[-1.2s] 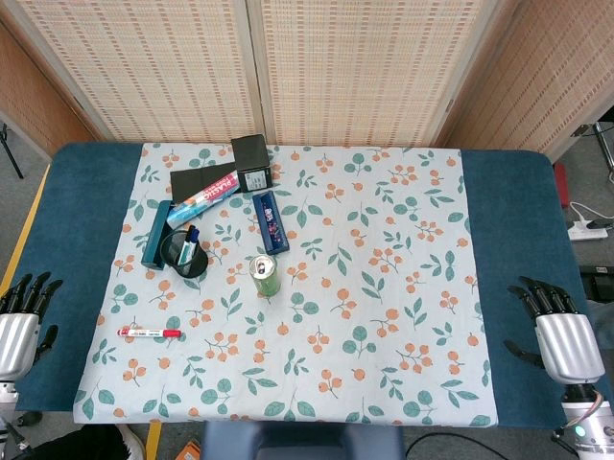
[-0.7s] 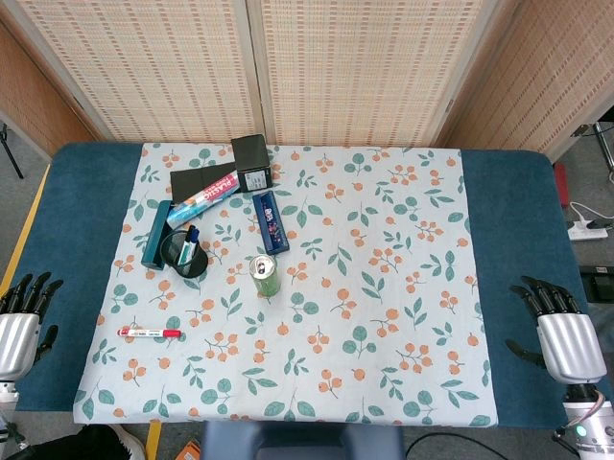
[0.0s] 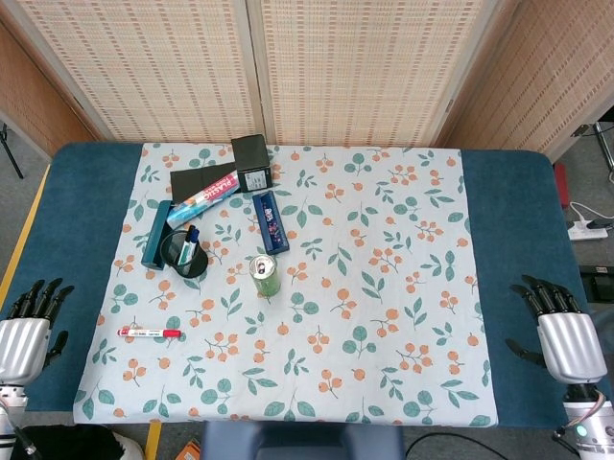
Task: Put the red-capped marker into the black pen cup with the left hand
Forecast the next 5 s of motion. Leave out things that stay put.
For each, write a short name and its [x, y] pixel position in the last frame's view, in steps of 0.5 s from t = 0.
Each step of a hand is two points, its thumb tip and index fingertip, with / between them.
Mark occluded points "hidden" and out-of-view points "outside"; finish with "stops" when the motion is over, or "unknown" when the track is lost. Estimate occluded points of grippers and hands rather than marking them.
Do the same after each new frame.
red-capped marker: [150, 333] [150, 333] [150, 333] [149, 335] [149, 343] [146, 332] [153, 283] [174, 247] [177, 236] [186, 258] [186, 258]
left robot hand: [65, 333]/[73, 287] [121, 345]/[128, 305] [147, 351]/[153, 315] [155, 349]/[160, 322] [156, 345]/[161, 331] [153, 335]/[157, 320] [155, 288]/[157, 274] [172, 253]/[170, 233] [174, 240]/[172, 222] [174, 242]/[178, 209] [133, 280]/[142, 243]
right robot hand: [507, 340]/[510, 287] [505, 340]/[508, 287] [507, 339]/[511, 285] [508, 339]/[513, 284] [510, 338]/[514, 284] [509, 338]/[514, 284] [512, 338]/[519, 283] [517, 336]/[524, 282] [519, 336]/[527, 282] [520, 336]/[528, 282] [514, 338]/[521, 283]

